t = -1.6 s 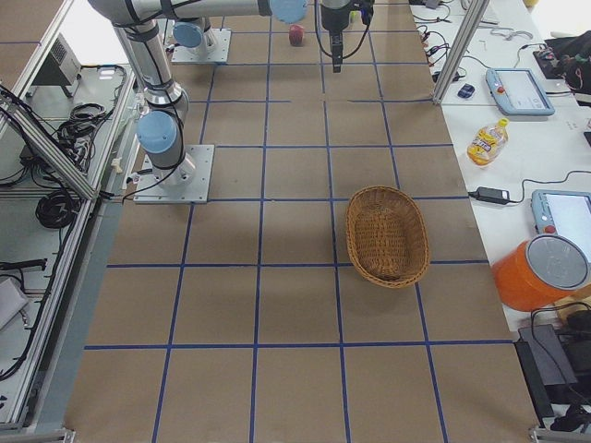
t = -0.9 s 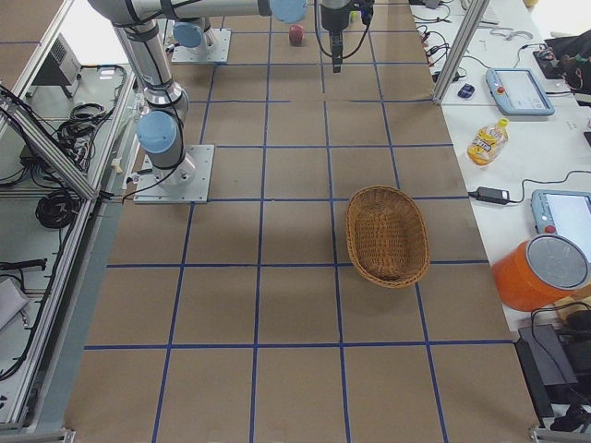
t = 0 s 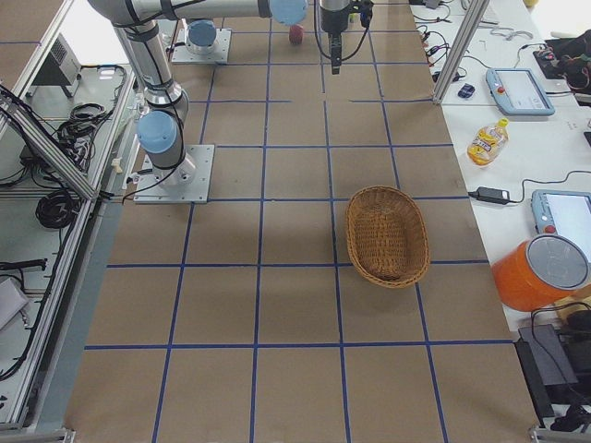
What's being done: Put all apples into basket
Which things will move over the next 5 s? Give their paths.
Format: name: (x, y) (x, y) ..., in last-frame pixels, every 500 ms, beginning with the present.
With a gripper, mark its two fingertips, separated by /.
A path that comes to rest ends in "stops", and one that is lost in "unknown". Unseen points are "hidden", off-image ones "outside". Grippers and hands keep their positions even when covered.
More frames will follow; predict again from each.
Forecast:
red apple: (296, 34) (299, 32) (302, 29) (306, 45) (311, 67) (316, 89) stops
robot's left gripper: (299, 3)/(300, 14) (295, 24)/(295, 35) (301, 26)/(300, 35) (307, 38)/(307, 46) (310, 68)/(312, 76) (311, 85)/(315, 93) (321, 69)/(328, 76) (324, 19)/(322, 33) outside/(307, 2) outside/(303, 3) outside/(300, 10)
robot's right gripper: (335, 55)/(336, 74) (335, 56)/(336, 75) (334, 55)/(336, 75) (334, 54)/(335, 73) (334, 55)/(335, 74) (334, 56)/(335, 75) (337, 65)/(339, 84) (343, 70)/(346, 86) (334, 70)/(333, 86) (323, 81)/(323, 96) (317, 85)/(318, 100)

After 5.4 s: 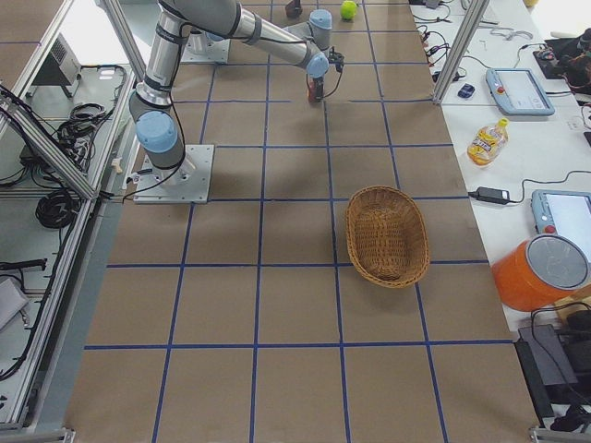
red apple: (315, 91) (340, 106) (365, 138) (389, 202) (388, 220) (386, 239) (385, 252) stops
dark purple-red apple: (294, 9) (301, 4) (308, 9) (315, 37) (319, 62) (324, 88) (332, 103) (345, 93) (340, 94) (346, 96) (351, 99)
robot's left gripper: (297, 3)/(297, 13) outside/(300, 5) outside/(312, 7) (319, 32)/(318, 41) (316, 71)/(317, 79) (317, 91)/(320, 99) (322, 83)/(325, 93) (332, 46)/(334, 55) (339, 1)/(339, 12) outside outside/(344, 8)
robot's right gripper: (316, 91)/(317, 102) (332, 89)/(333, 100) (367, 134)/(367, 149) (390, 197)/(397, 216) (385, 240)/(393, 261) (384, 244)/(393, 270) (379, 214)/(389, 240) (371, 144)/(384, 166) (362, 94)/(375, 113) (346, 70)/(360, 87) (335, 75)/(350, 89)

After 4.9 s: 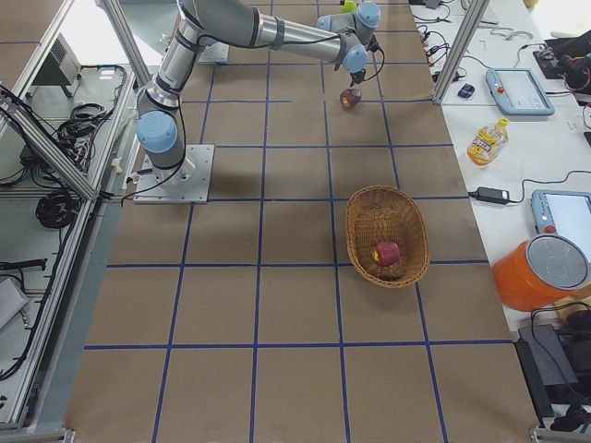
dark purple-red apple: (350, 98) (354, 101) (358, 104) (359, 104) (361, 106) (373, 140) (386, 174) (395, 205) (391, 219) (387, 232) (387, 232)
green apple: (348, 10) (348, 10) (348, 9) (340, 11) (331, 18) (325, 41) (320, 64) (316, 84) (323, 91) (329, 98) (329, 102)
robot's left gripper: outside/(343, 5) (353, 4)/(348, 15) (353, 5)/(349, 14) (344, 9)/(342, 17) (333, 18)/(332, 27) (323, 37)/(324, 46) (319, 59)/(323, 68) (316, 83)/(320, 92) (322, 91)/(325, 101) (333, 78)/(336, 88) (337, 41)/(340, 52)
robot's right gripper: (336, 71)/(351, 86) (341, 80)/(356, 92) (351, 86)/(366, 96) (355, 95)/(370, 106) (355, 103)/(368, 113) (370, 114)/(382, 126) (382, 163)/(395, 178) (387, 202)/(402, 219) (378, 217)/(393, 238) (380, 192)/(398, 213) (364, 132)/(379, 150)

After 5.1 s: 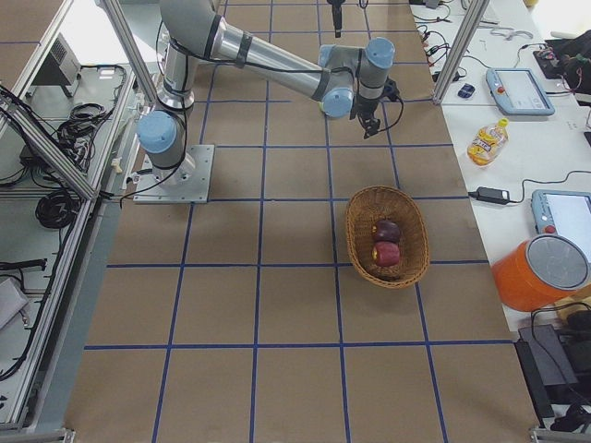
green apple: (329, 103) (327, 101) (328, 101) (330, 101) (333, 101) (365, 110) (384, 139) (385, 178) (384, 207) (380, 210) (379, 210)
robot's left gripper: (337, 26)/(338, 37) outside/(326, 1) outside outside outside outside stops
robot's right gripper: (353, 120)/(366, 137) (330, 91)/(338, 108) (324, 87)/(332, 102) (323, 94)/(332, 108) (327, 99)/(334, 112) (365, 103)/(372, 118) (395, 137)/(407, 154) (393, 186)/(407, 204) (377, 201)/(389, 221) (375, 199)/(389, 222) (375, 179)/(390, 202)

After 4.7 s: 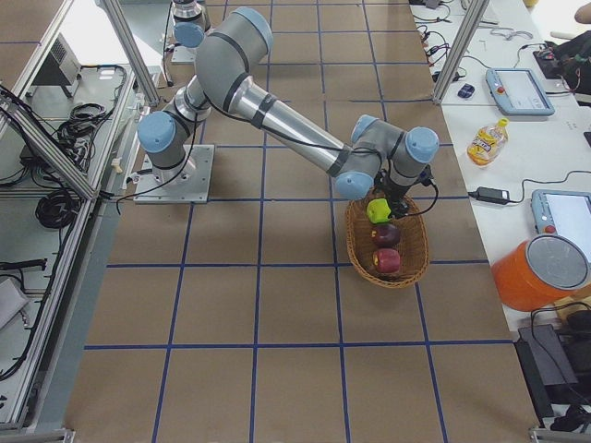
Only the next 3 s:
robot's right gripper: (376, 194)/(390, 216) (372, 159)/(388, 181) (360, 100)/(375, 119) (338, 54)/(347, 72) (321, 46)/(329, 64) (316, 50)/(324, 68) (321, 49)/(327, 67)

